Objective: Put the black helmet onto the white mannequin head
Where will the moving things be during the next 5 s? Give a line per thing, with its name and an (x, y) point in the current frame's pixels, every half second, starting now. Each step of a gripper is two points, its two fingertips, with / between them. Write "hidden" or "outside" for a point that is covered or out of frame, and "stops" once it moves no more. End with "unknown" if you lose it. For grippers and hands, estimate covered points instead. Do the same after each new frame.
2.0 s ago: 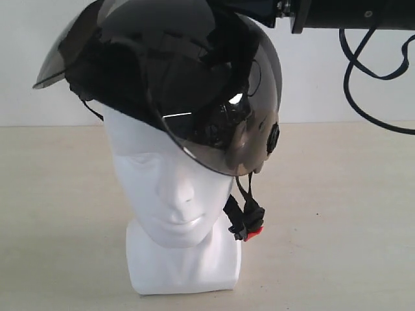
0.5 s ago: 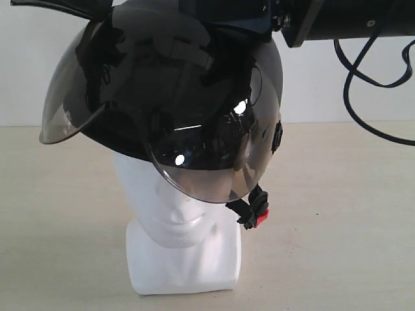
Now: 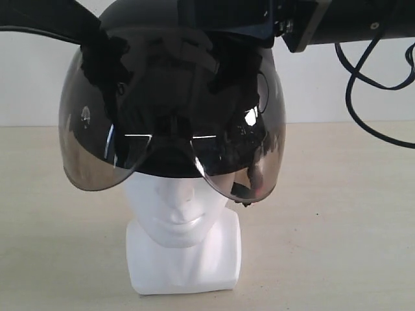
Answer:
black helmet with tinted visor: (174, 96) (176, 97) (175, 110) (175, 111) (175, 115) (174, 112) (172, 114) (172, 118) (169, 119) (164, 119) (169, 119)
robot's left gripper: (99, 38)/(100, 38) (98, 53)/(99, 53) (94, 73)/(96, 73) (96, 80)/(97, 80) (96, 96)/(98, 96) (101, 146)/(102, 146) (89, 131)/(90, 131) (39, 75)/(41, 75) (48, 94)/(50, 93) (75, 91)/(77, 90) (73, 63)/(75, 62)
robot's right gripper: (172, 24)/(172, 24) (172, 32)/(172, 32) (180, 75)/(181, 75) (184, 85)/(184, 85) (190, 110)/(190, 110) (198, 133)/(198, 133) (195, 124)/(195, 124) (318, 32)/(340, 37) (254, 103)/(264, 105) (251, 94)/(259, 96) (279, 77)/(288, 80)

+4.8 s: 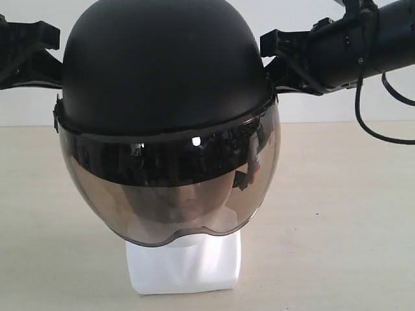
robot's left gripper: (75, 81)/(77, 81) (72, 62)/(74, 61) (39, 48)/(41, 46) (7, 60)/(9, 59) (6, 52)/(9, 51) (8, 49)/(11, 47) (23, 43)/(25, 42) (22, 40)/(24, 39) outside outside outside
robot's right gripper: (252, 82)/(261, 85) (292, 71)/(301, 74) (305, 83)/(309, 85) (296, 72)/(296, 72) (270, 100)/(270, 100) (252, 104)/(253, 104) (239, 78)/(239, 78) (271, 53)/(272, 53) outside outside outside

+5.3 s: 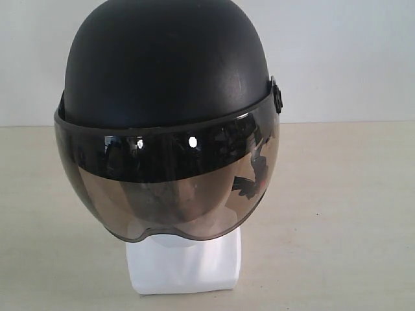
robot's left gripper: outside outside outside (58, 81)/(59, 81) (80, 105)/(81, 105) (81, 117)/(83, 117) (82, 130)/(83, 130) (89, 149)/(90, 150) (88, 203)/(89, 204) (81, 127)/(82, 127) (87, 133)/(88, 133)
robot's right gripper: outside outside (303, 30)/(304, 30) (234, 64)/(235, 64) (216, 99)/(217, 99) (226, 109)/(227, 109) (234, 126)/(235, 126) (246, 148)/(246, 148) (247, 150)/(247, 150) (247, 161)/(248, 161) (245, 157)/(245, 157)

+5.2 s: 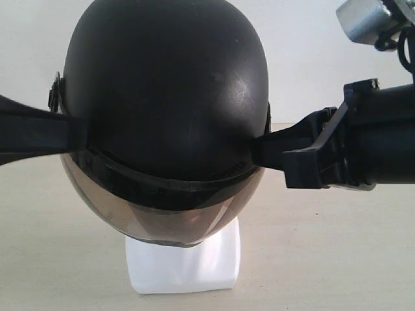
robot's left gripper: (84, 139)/(85, 139) (76, 192)/(77, 193) (53, 134)/(55, 134) (44, 111)/(46, 111) (64, 111)/(66, 110) (75, 122)/(77, 121) (76, 122)/(78, 122) (71, 130)/(73, 130) (69, 136)/(71, 135) (69, 138)/(71, 138) (71, 142)/(73, 142)
robot's right gripper: (245, 158)/(245, 158) (245, 157)/(245, 157) (275, 61)/(276, 61) (328, 124)/(328, 124) (276, 132)/(277, 132) (277, 105)/(277, 105) (317, 98)/(317, 98) (291, 163)/(291, 163) (262, 150)/(262, 150) (261, 134)/(262, 134) (242, 129)/(243, 129)

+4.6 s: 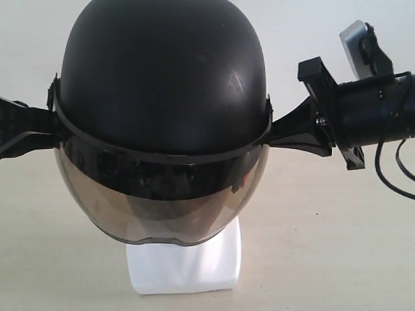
robot's left gripper: (69, 138)/(71, 138) (70, 143)/(73, 143) (71, 126)/(73, 125) (69, 105)/(71, 105) (70, 106)/(72, 105) (70, 107)/(72, 106) (64, 87)/(67, 86) (57, 61)/(59, 60) outside/(2, 33) outside outside
robot's right gripper: (258, 137)/(258, 137) (243, 121)/(243, 122) (249, 141)/(249, 141) (283, 44)/(283, 44) (245, 39)/(245, 40) (251, 62)/(251, 62) (257, 80)/(257, 80) (265, 69)/(265, 70) (316, 48)/(316, 49) outside outside

